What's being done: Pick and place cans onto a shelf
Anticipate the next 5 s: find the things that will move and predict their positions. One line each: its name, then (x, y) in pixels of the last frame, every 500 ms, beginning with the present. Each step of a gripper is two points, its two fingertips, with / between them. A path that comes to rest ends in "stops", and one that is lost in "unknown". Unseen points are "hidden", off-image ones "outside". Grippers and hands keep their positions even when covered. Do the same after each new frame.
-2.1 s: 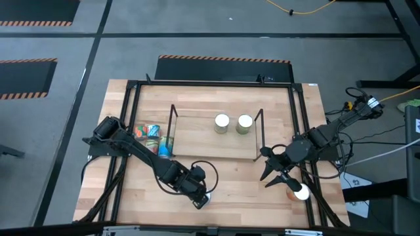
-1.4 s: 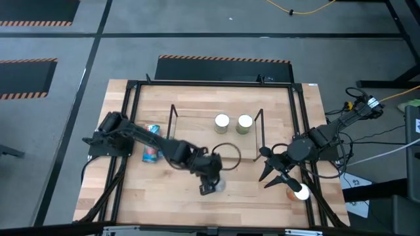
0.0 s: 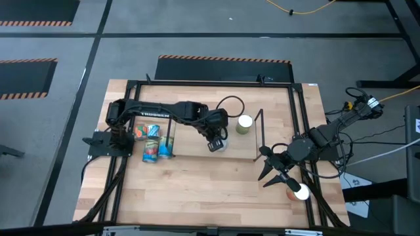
robot's left gripper: (217, 136)/(217, 136) (220, 135)/(220, 135) (222, 137)/(222, 137) (221, 134)/(221, 134) (221, 133)/(222, 135) (223, 129)/(225, 133) (214, 121)/(215, 125) (214, 127)/(215, 131) (214, 124)/(215, 128) stops
robot's right gripper: (263, 187)/(259, 180) (263, 187)/(259, 180) (264, 187)/(259, 180) (264, 187)/(259, 180) (264, 187)/(259, 180) (264, 187)/(259, 180) (277, 191)/(272, 186) (299, 191)/(297, 186) (301, 182)/(300, 177) (301, 184)/(299, 179) (299, 185)/(298, 179)

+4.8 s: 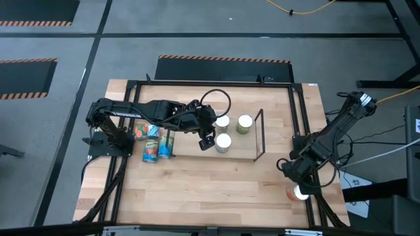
orange-labelled can: (298, 192) (299, 194) (296, 197) (286, 199) (271, 186) (256, 160) (246, 143) (245, 144) stops
robot's left gripper: (214, 123)/(215, 127) (214, 123)/(215, 127) (208, 119)/(209, 123) (174, 110)/(175, 115) (171, 120)/(172, 124) stops
robot's right gripper: (300, 184)/(298, 179) (301, 186)/(300, 182) (299, 186)/(299, 186) (296, 192)/(296, 192) (271, 172)/(271, 172) (259, 141)/(259, 141) (253, 133)/(253, 133) (248, 134)/(248, 134) (250, 136)/(250, 136) (247, 136)/(247, 136) (245, 136)/(245, 135)

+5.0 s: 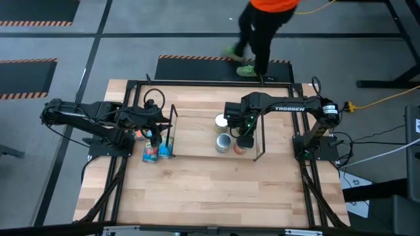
blue can with red fruit picture: (150, 151) (150, 151) (150, 151) (150, 151) (150, 151) (150, 151) (150, 151) (150, 153) (150, 158) (148, 161) (141, 167)
robot's left gripper: (172, 122)/(173, 125) (172, 122)/(173, 125) (172, 123)/(173, 127) (168, 118)/(171, 124) (146, 127)/(149, 133) (152, 136)/(154, 141) (153, 138)/(155, 143) (151, 143)/(154, 147) (150, 147)/(153, 151) (147, 149)/(150, 153) (145, 155)/(148, 158)
robot's right gripper: (245, 136)/(245, 135) (246, 134)/(246, 132) (252, 123)/(252, 121) (255, 121)/(254, 118) (266, 113)/(265, 110) (263, 112)/(263, 109) (256, 122)/(255, 119) (253, 128)/(253, 125) (252, 132)/(251, 129) stops

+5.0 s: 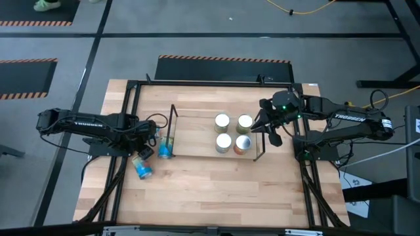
blue can with red fruit picture: (141, 167) (140, 170) (140, 172) (140, 174) (137, 173) (143, 164) (149, 157) (156, 162) (171, 171) (195, 164) (203, 128)
robot's left gripper: (145, 155)/(148, 158) (140, 159)/(144, 162) (140, 162)/(143, 164) (141, 162)/(142, 163) (142, 162)/(142, 163) (149, 157)/(149, 157) (155, 149)/(155, 149) (159, 154)/(159, 154) (172, 165)/(172, 165) (193, 159)/(193, 159) (200, 128)/(200, 128)

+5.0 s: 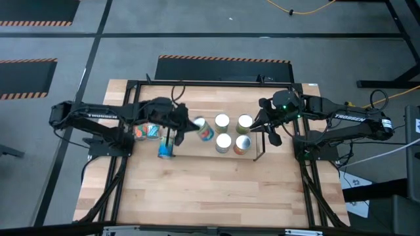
blue can with red fruit picture: (203, 128) (203, 124) (203, 120) (203, 120) (202, 121) stops
robot's left gripper: (200, 128)/(200, 128) (201, 118)/(201, 118) (203, 120)/(203, 120) (203, 121)/(203, 121) (200, 123)/(200, 123) (201, 124)/(201, 124) (202, 122)/(202, 124) (207, 116)/(207, 119) (196, 100)/(197, 103) (159, 104)/(160, 107) (148, 107)/(152, 112)

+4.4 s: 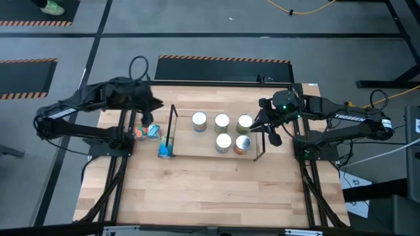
blue and green can: (165, 147) (165, 147) (165, 147) (165, 147) (166, 148) (166, 149) (166, 149) (166, 151) (167, 154) (168, 157) (168, 159)
robot's left gripper: (163, 103)/(164, 105) (149, 106)/(153, 111) (153, 122)/(155, 128) (162, 128)/(164, 134) (166, 127)/(167, 132) (167, 134)/(168, 138) (167, 136)/(168, 140) (165, 141)/(166, 145) (165, 145)/(165, 147) (164, 148)/(164, 149) (164, 150)/(164, 150)

